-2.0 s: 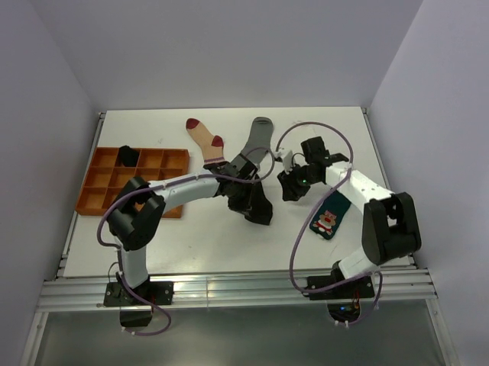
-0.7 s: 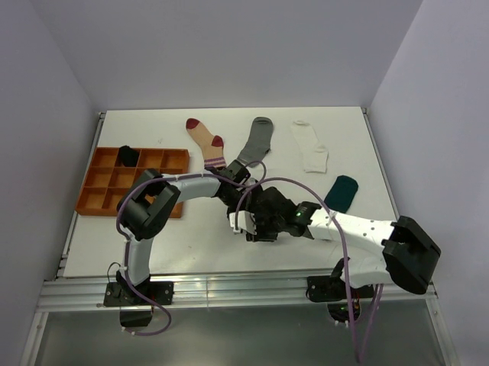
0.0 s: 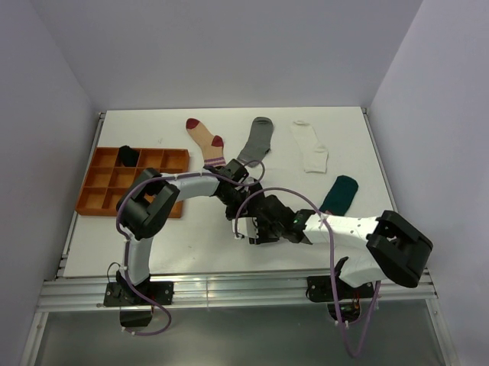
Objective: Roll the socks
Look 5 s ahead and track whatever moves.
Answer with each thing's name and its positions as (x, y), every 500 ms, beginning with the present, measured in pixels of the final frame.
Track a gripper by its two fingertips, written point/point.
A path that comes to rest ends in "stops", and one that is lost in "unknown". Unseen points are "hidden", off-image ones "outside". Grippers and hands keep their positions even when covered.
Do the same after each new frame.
robot's left gripper: (251, 229)/(251, 229) (247, 227)/(250, 226) (237, 202)/(240, 199) (248, 198)/(254, 200) (259, 213)/(264, 217) (258, 220)/(263, 223) (262, 223)/(262, 223) (258, 225)/(258, 225) (252, 223)/(252, 223) stops
robot's right gripper: (260, 235)/(259, 226) (260, 230)/(259, 229) (263, 229)/(263, 228) (264, 228)/(264, 227) (264, 226)/(264, 226) (266, 225)/(266, 225) (265, 222)/(267, 221) (279, 197)/(282, 194) (274, 219)/(276, 210) (264, 234)/(263, 222) (260, 230)/(259, 224)

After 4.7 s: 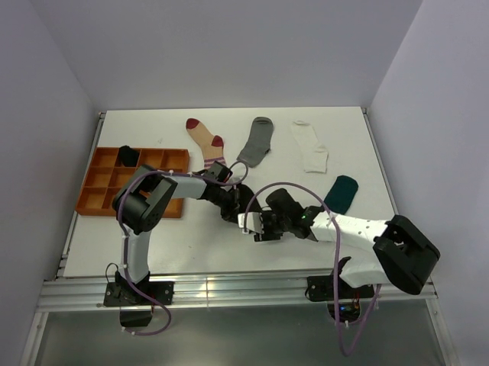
black sock: (251, 209) (251, 211) (254, 218) (257, 221) (259, 221) (259, 221) (259, 223) (260, 227) (260, 227) (260, 227) (259, 222)
robot's left gripper: (251, 225)/(251, 225) (249, 226)/(250, 225) (243, 207)/(246, 205) (242, 214)/(245, 213) (257, 222)/(263, 226) (253, 228)/(260, 232) (258, 233)/(258, 233) (260, 238)/(260, 238) (261, 239)/(261, 239) (261, 239)/(261, 239) (257, 234)/(257, 234)
robot's right gripper: (261, 234)/(260, 221) (260, 229)/(259, 226) (265, 235)/(264, 233) (267, 238)/(266, 237) (265, 236)/(265, 236) (264, 236)/(264, 235) (264, 233)/(265, 233) (263, 202)/(266, 199) (256, 207)/(261, 204) (261, 208)/(261, 208) (267, 206)/(267, 206)

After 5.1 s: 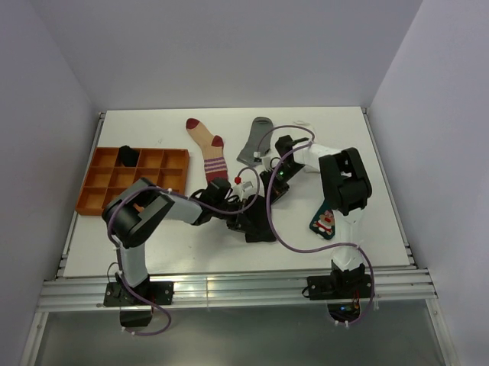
robot's left gripper: (257, 233)/(257, 233) (257, 233)/(257, 233) (257, 233)/(257, 233) (256, 233)/(256, 233) (255, 233)/(255, 233) (254, 234)/(254, 234) (253, 234)/(253, 234) (249, 226)/(252, 225) (234, 207)/(238, 206) (224, 200)/(227, 200) (234, 215)/(241, 217)
robot's right gripper: (267, 206)/(267, 206) (271, 200)/(275, 197) (282, 215)/(285, 204) (275, 244)/(273, 229) (270, 246)/(268, 231) (267, 249)/(265, 235) (260, 237)/(259, 231) (261, 238)/(260, 235) (265, 243)/(264, 241) (264, 240)/(264, 239) (258, 236)/(259, 235)

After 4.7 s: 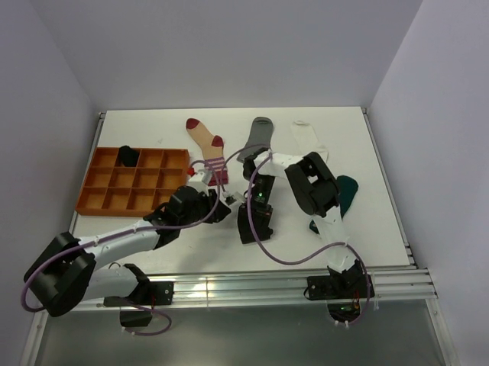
robot's left gripper: (225, 208)/(230, 209) (243, 221)/(250, 225) (248, 228)/(254, 232) (252, 230)/(252, 230) (249, 228)/(249, 228) (251, 230)/(251, 230) (250, 230)/(250, 230) (246, 225)/(249, 223) (235, 211)/(238, 209) (237, 206)/(244, 208) (246, 212)/(252, 216)
robot's right gripper: (262, 237)/(262, 236) (257, 235)/(258, 235) (257, 234)/(257, 234) (259, 225)/(261, 223) (272, 208)/(275, 200) (258, 238)/(257, 223) (255, 238)/(254, 228) (254, 231)/(253, 227) (257, 226)/(257, 223) (255, 223)/(256, 222) (258, 225)/(259, 224)

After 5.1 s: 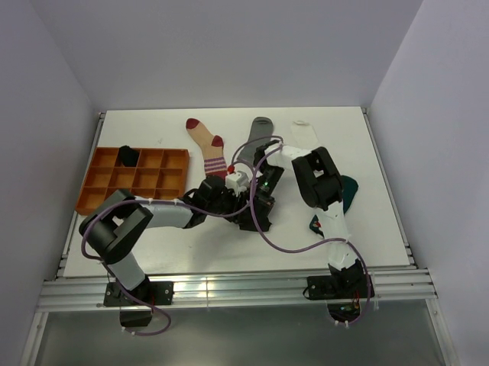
robot's left gripper: (248, 214)/(253, 218) (250, 221)/(254, 223) (253, 222)/(253, 222) (254, 222)/(254, 222) (247, 221)/(247, 221) (246, 221)/(246, 221) (246, 220)/(246, 220) (246, 220)/(246, 220) (238, 215)/(242, 213) (228, 203)/(232, 200) (217, 197)/(223, 197)
robot's right gripper: (259, 226)/(260, 225) (262, 227)/(263, 227) (261, 224)/(265, 221) (270, 198)/(274, 194) (277, 207)/(281, 197) (264, 228)/(264, 212) (259, 232)/(257, 216) (257, 225)/(256, 217) (254, 222)/(253, 218) stops

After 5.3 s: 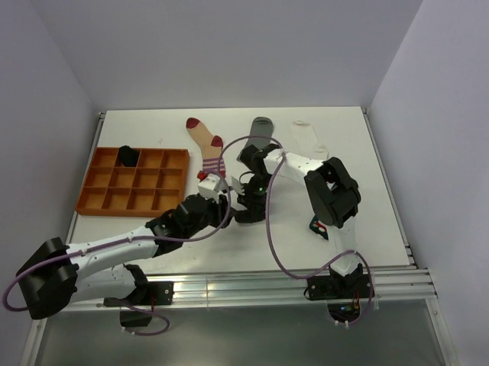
black sock: (250, 215) (255, 217) (261, 221) (266, 224) (270, 225) (274, 224) (273, 220) (265, 213) (220, 168) hidden hidden
robot's left gripper: (227, 206)/(235, 209) (245, 210)/(253, 217) (250, 218)/(258, 226) (255, 224)/(263, 233) (260, 225)/(267, 233) (266, 227)/(271, 231) (268, 223)/(272, 227) (259, 215)/(264, 218) (217, 176)/(222, 177) (139, 152)/(145, 148) (135, 157)/(140, 156)
robot's right gripper: (256, 219)/(255, 216) (257, 221)/(257, 219) (263, 227)/(263, 225) (267, 230)/(267, 228) (271, 230)/(272, 228) (275, 230)/(276, 228) (271, 220)/(273, 213) (271, 181)/(276, 175) (282, 162)/(288, 158) stops

